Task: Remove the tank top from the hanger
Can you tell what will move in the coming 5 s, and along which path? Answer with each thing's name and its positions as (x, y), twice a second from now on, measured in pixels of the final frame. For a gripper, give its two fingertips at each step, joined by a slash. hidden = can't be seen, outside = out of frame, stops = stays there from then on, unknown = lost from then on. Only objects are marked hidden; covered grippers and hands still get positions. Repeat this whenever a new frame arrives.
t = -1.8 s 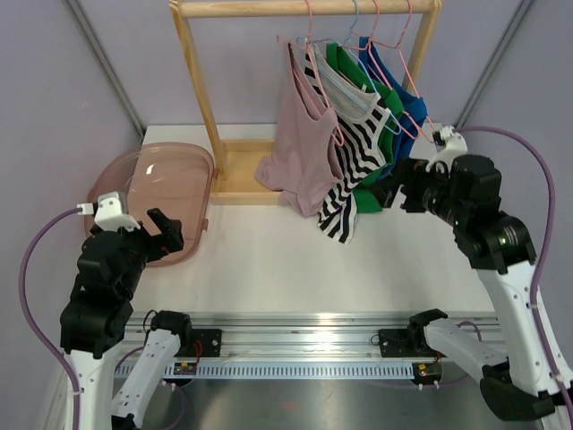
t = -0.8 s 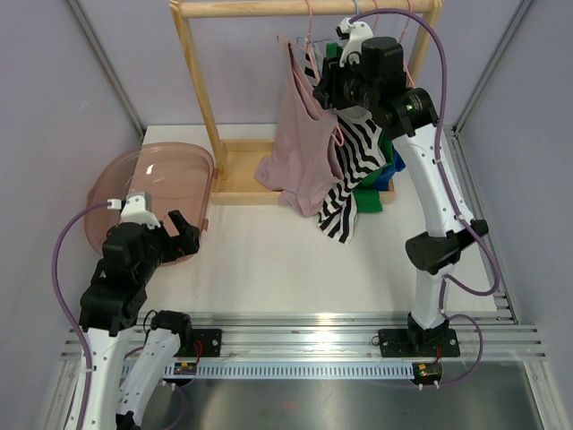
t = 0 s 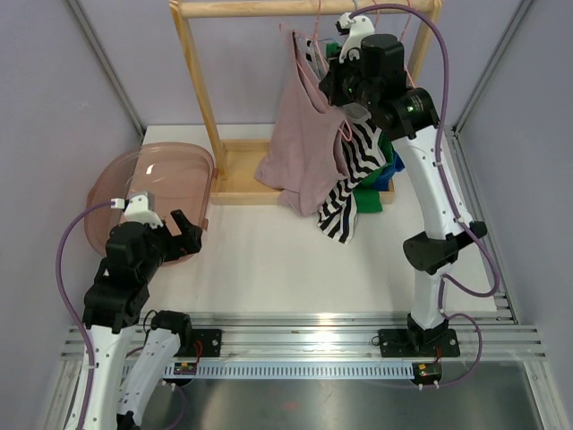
pink tank top: (304, 140) (314, 161) (336, 203) (342, 238) (342, 246) (317, 234) (307, 237) (315, 255) (310, 266) (305, 267) (303, 268)
pink wire hanger: (319, 74) (331, 112) (353, 168) (360, 193) (360, 199) (342, 203) (332, 186) (336, 143) (339, 116) (330, 94) (322, 78)
robot's left gripper: (168, 235)/(200, 228) (182, 215)/(212, 210) (248, 171)/(276, 179) (283, 160)/(315, 182) (297, 157)/(311, 164) (259, 150)/(259, 150) (225, 162)/(225, 162) (276, 219)/(276, 219) (266, 241)/(274, 244) (221, 229)/(253, 238) (212, 242)/(245, 251)
robot's right gripper: (323, 85)/(323, 85) (339, 123)/(339, 123) (364, 196)/(364, 196) (376, 217)/(376, 217) (371, 223)/(371, 223) (362, 225)/(362, 225) (347, 227)/(347, 227) (343, 172)/(343, 172) (344, 153)/(344, 153) (336, 129)/(336, 129) (322, 89)/(322, 89)

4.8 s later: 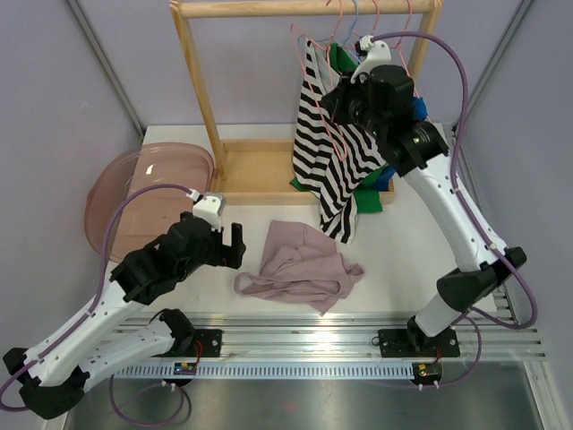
pink tank top: (303, 268) (303, 268) (303, 268) (303, 268) (303, 268) (303, 267) (268, 230) (186, 166) (168, 208) (165, 219) (165, 219)
robot's left gripper: (211, 238)/(244, 246) (213, 242)/(245, 252) (227, 240)/(259, 248) (267, 241)/(296, 253) (287, 258)/(314, 272) (300, 267)/(301, 267) (276, 213)/(276, 213) (175, 138)/(175, 138) (120, 154)/(158, 142) (145, 167)/(182, 158) (207, 207)/(236, 207)
robot's right gripper: (326, 99)/(326, 99) (316, 91)/(319, 91) (314, 103)/(348, 99) (368, 170)/(403, 160) (366, 210)/(396, 199) (368, 216)/(397, 205) (369, 217)/(399, 205) (371, 213)/(401, 201) (380, 203)/(413, 192) (389, 174)/(429, 173) (378, 127)/(402, 125)

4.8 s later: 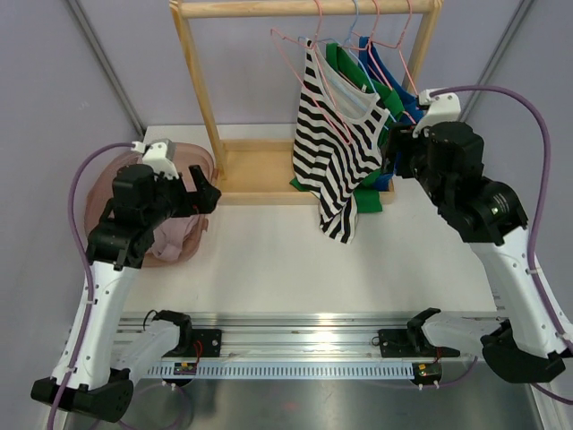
black and white striped tank top: (337, 143) (337, 143) (337, 143) (334, 142) (337, 135) (349, 160) (345, 198) (325, 211) (313, 213) (313, 218) (313, 219)
blue wire hanger: (352, 74) (352, 74) (352, 74) (346, 74) (354, 68) (373, 105) (364, 186) (332, 221) (315, 221) stops
robot's left gripper: (188, 194)/(220, 191) (213, 214)/(242, 216) (213, 213)/(242, 216) (212, 213)/(242, 216) (212, 214)/(241, 217) (208, 212)/(237, 215) (217, 208)/(245, 212) (237, 205)/(264, 212) (237, 206)/(263, 213) (238, 203)/(264, 211) (241, 199)/(260, 205)
robot's right gripper: (384, 148)/(414, 146) (374, 96)/(396, 92) (360, 81)/(368, 78) (352, 82)/(352, 82) (361, 69)/(361, 69) (383, 114)/(383, 114) (381, 197)/(381, 197) (343, 232)/(343, 232) (333, 234)/(333, 234) stops

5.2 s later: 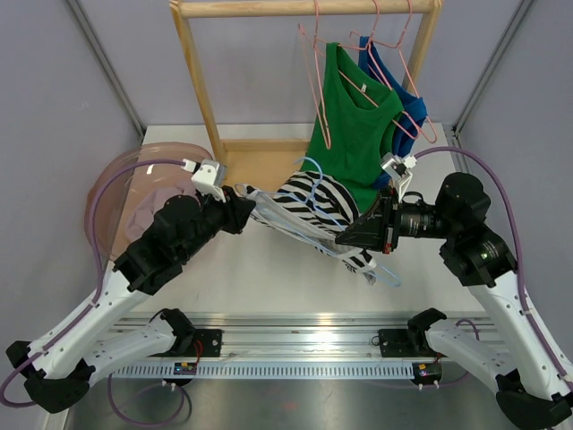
black and white striped tank top: (312, 219) (303, 225) (294, 234) (303, 235) (307, 237) (308, 247) (306, 254) stops
blue wire hanger: (318, 222) (315, 227) (305, 216) (300, 127) (316, 118) (316, 122) (311, 106) (310, 77) (311, 74) stops
robot's left gripper: (248, 200)/(253, 201) (208, 198)/(208, 198) (208, 205)/(208, 205) (272, 243)/(272, 243) (271, 253)/(271, 254) (272, 269)/(276, 271) (231, 244)/(260, 256) (223, 245)/(252, 256) (223, 245)/(253, 257) (243, 237)/(273, 244) (274, 235)/(303, 244)
robot's right gripper: (337, 238)/(337, 238) (340, 252)/(340, 252) (334, 236)/(334, 236) (317, 167)/(317, 167) (331, 160)/(331, 160) (318, 152)/(318, 152) (315, 142)/(315, 142) (304, 77)/(304, 77) (303, 83)/(310, 84) (315, 102)/(346, 100) (365, 176)/(397, 166)

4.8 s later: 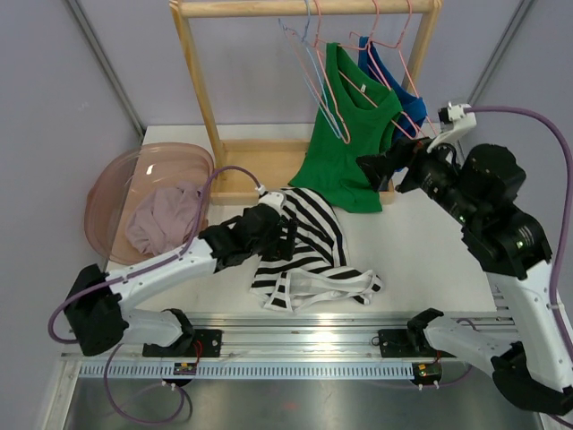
black and white striped tank top: (306, 254) (306, 254) (303, 254) (257, 220) (172, 180) (160, 211) (159, 212) (158, 211) stops
pink wire hanger: (370, 77) (370, 77) (370, 77) (370, 77) (370, 77) (370, 77) (370, 77) (370, 77) (370, 77) (357, 80) (361, 70)
robot's left gripper: (264, 238)/(293, 246) (291, 249)/(318, 259) (299, 259)/(300, 259) (251, 201)/(251, 201) (147, 156)/(147, 156) (115, 169)/(148, 151) (170, 177)/(206, 171) (200, 223)/(233, 224) (203, 224)/(235, 227) stops
robot's right gripper: (359, 157)/(392, 149) (359, 196)/(388, 182) (356, 211)/(382, 194) (361, 213)/(387, 195) (362, 212)/(389, 194) (373, 183)/(407, 174) (379, 143)/(415, 141) (377, 108)/(406, 102) (372, 76)/(388, 70) (364, 78)/(364, 78) (370, 65)/(370, 65)

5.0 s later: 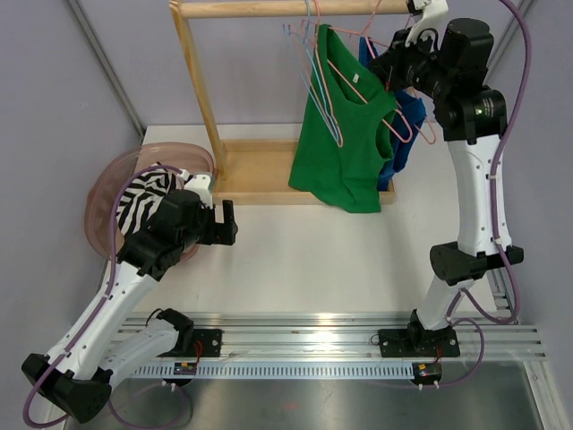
pink wire hanger: (321, 75) (316, 75) (318, 75) (317, 76) (315, 77) (313, 77) (311, 77) (313, 77) (313, 77) (309, 76) (309, 76)
blue wire hanger: (312, 74) (309, 76) (309, 75) (305, 76) (306, 75) (304, 75) stops
green tank top: (341, 133) (359, 150) (372, 209) (357, 250) (329, 243) (311, 241) (300, 240) (296, 240) (302, 246) (305, 264) (297, 272)
pink wire hanger: (361, 69) (379, 100) (393, 176) (359, 225) (323, 214) (300, 208) (294, 209) (306, 216) (313, 208) (324, 161) (368, 134)
robot's left gripper: (204, 224)/(236, 227) (204, 222)/(236, 226) (210, 215)/(240, 221) (224, 210)/(253, 219) (222, 195)/(253, 208) (212, 192)/(241, 202) (224, 190)/(236, 193) (202, 192)/(202, 192) (206, 198)/(206, 198) (281, 246)/(281, 246) (239, 236)/(247, 239)
robot's right gripper: (371, 64)/(371, 64) (392, 100)/(392, 100) (412, 189)/(412, 189) (365, 233)/(365, 233) (314, 220)/(314, 220) (299, 204)/(299, 204) (307, 209)/(307, 209) (321, 228)/(321, 228) (340, 236)/(340, 236) (335, 184)/(335, 184) (401, 147)/(401, 147)

